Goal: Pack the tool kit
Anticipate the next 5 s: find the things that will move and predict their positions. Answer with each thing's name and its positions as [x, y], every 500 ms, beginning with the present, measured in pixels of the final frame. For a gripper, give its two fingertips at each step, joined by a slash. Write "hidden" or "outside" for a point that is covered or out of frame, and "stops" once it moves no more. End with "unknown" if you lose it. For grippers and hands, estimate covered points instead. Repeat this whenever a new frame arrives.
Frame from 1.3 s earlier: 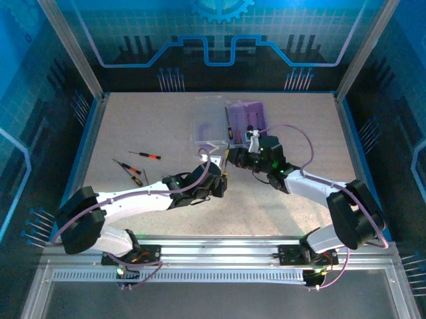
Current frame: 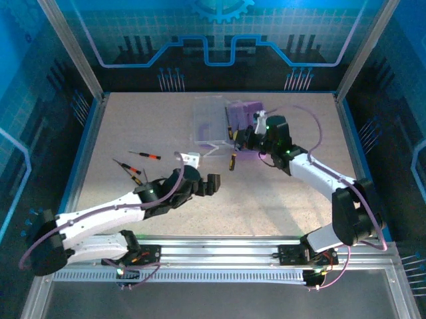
metal file with black and yellow handle: [234, 150] [233, 142] [233, 133] [232, 125] stops
robot's left gripper: [193, 172]/[216, 176] [164, 184]/[187, 182] [156, 188]/[179, 185] [153, 189]/[177, 186] [153, 188]/[176, 184] [149, 177]/[172, 169] [160, 169]/[183, 160] [145, 174]/[163, 166] [144, 193]/[153, 188] [151, 199]/[158, 196] [154, 198]/[156, 198]
robot's right gripper: [235, 135]/[236, 135] [240, 104]/[240, 104] [235, 110]/[235, 110] [232, 111]/[234, 112] [237, 117]/[240, 119] [251, 134]/[260, 137] [254, 141]/[265, 141] [251, 157]/[259, 157] [246, 160]/[253, 160] [244, 163]/[252, 162] [244, 163]/[252, 163]

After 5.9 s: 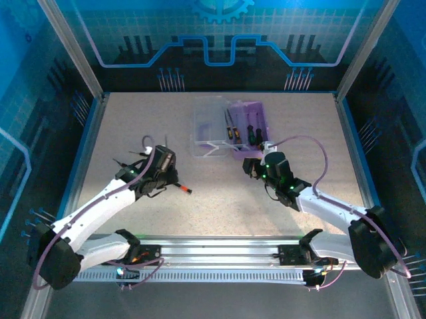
metal file with black and yellow handle: [166, 158] [210, 156] [215, 160] [220, 165] [225, 162] [235, 140] [245, 115] [242, 123] [238, 126] stops
robot's left gripper: [170, 173]/[172, 173] [206, 174]/[208, 174] [216, 180]/[218, 181] [216, 181]/[218, 181] [212, 178]/[222, 181] [196, 173]/[210, 177] [185, 177]/[200, 180] [183, 178]/[198, 181] [181, 178]/[196, 181] [161, 177]/[178, 173] [135, 178]/[149, 168]
robot's right gripper: [246, 159]/[254, 159] [241, 150]/[251, 149] [221, 137]/[229, 138] [221, 138]/[222, 139] [223, 138]/[224, 138] [238, 107]/[239, 107] [244, 93]/[245, 93] [237, 100]/[239, 100] [235, 105]/[239, 105] [242, 107]/[247, 108] [243, 156]/[250, 156]

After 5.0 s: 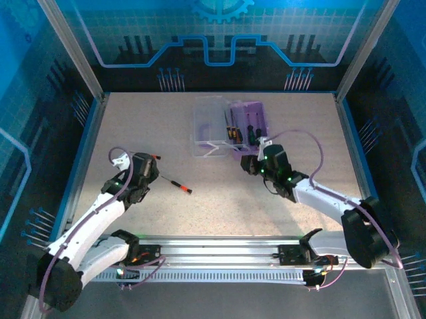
robot's left gripper: [135, 178]/[149, 168] [131, 188]/[145, 175] [125, 192]/[140, 178] [124, 194]/[137, 180] [128, 192]/[139, 182] [130, 184]/[140, 174] [135, 186]/[144, 176] [135, 190]/[141, 183] [131, 193]/[139, 185] [131, 192]/[136, 187] [130, 185]/[134, 182]
robot's right gripper: [243, 157]/[250, 157] [242, 162]/[252, 160] [242, 160]/[253, 159] [245, 158]/[256, 157] stops

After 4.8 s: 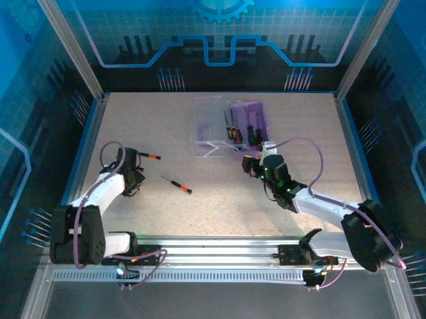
metal file with black and yellow handle: hidden hidden hidden hidden [116, 171] [144, 154] [188, 135] [224, 154] [244, 165] [248, 169] [250, 169]
robot's left gripper: [130, 187]/[134, 183] [137, 196]/[140, 192] [133, 190]/[142, 181] [133, 195]/[141, 188] [135, 190]/[136, 189] [140, 173]/[142, 171] [195, 153]/[197, 153] [227, 170]/[229, 170] [239, 177]/[241, 178] [242, 184]/[244, 184] [244, 184]/[246, 184]
robot's right gripper: [247, 156]/[258, 155] [247, 156]/[259, 155] [247, 155]/[259, 154] [248, 155]/[259, 155] [248, 156]/[260, 155] [248, 156]/[260, 155] [250, 155]/[262, 154] [260, 154]/[271, 156] [256, 153]/[265, 157] [252, 155]/[257, 157] [253, 156]/[255, 157]

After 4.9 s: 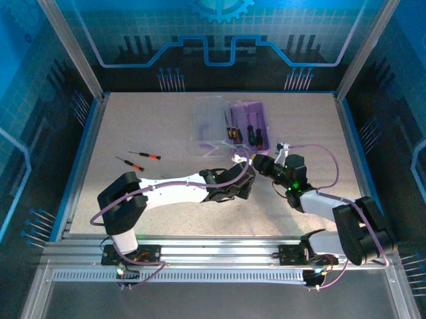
metal file with black and yellow handle: [250, 169] [250, 169] [252, 169] [256, 169] [252, 147] [244, 122] [240, 108] [240, 114] [238, 120] stops
robot's left gripper: [244, 184]/[246, 184] [244, 184]/[246, 185] [243, 180]/[253, 184] [217, 174]/[240, 183] [163, 179]/[188, 174] [148, 186]/[172, 176] [146, 188]/[169, 177] [146, 188]/[169, 177] [147, 187]/[170, 176] [152, 186]/[174, 176] [166, 188]/[183, 181]
robot's right gripper: [253, 156]/[256, 157] [253, 156]/[253, 156] [257, 153]/[257, 153] [260, 155]/[260, 155] [256, 142]/[256, 142] [243, 105]/[243, 105] [239, 99]/[239, 99] [238, 105]/[238, 105] [238, 109]/[240, 109] [239, 113]/[244, 113] [238, 138]/[242, 138]

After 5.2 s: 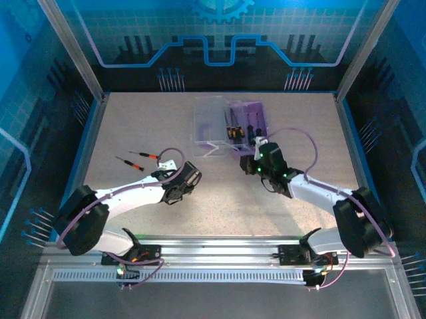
small orange and black screwdriver: [176, 185] [176, 185] [176, 185] [176, 185] [176, 185] [174, 185] [172, 185] [169, 184] [169, 170] [182, 146] [200, 129]
robot's left gripper: [170, 189]/[184, 183] [170, 184]/[184, 178] [174, 184]/[183, 180] [174, 185]/[178, 183] [175, 185]/[178, 184] [173, 186]/[179, 183] [174, 185]/[176, 185] [170, 185]/[172, 185] [170, 170]/[171, 170] [181, 145]/[182, 145] [206, 126]/[207, 126]
robot's right gripper: [242, 158]/[246, 158] [238, 159]/[243, 158] [240, 159]/[246, 158] [241, 158]/[247, 158] [243, 158]/[249, 158] [251, 157]/[258, 157] [251, 157]/[258, 157] [239, 161]/[250, 161] stops

